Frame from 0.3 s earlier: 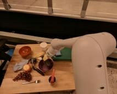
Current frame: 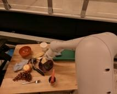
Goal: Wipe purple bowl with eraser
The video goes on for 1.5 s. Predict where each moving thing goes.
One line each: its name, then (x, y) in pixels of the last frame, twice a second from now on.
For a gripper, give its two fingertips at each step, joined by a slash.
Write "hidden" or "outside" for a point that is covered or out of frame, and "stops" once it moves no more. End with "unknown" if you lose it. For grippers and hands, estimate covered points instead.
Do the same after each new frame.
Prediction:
robot's right gripper: (44, 61)/(46, 59) (45, 59)/(47, 58) (45, 58)/(47, 56) (44, 62)/(45, 61)

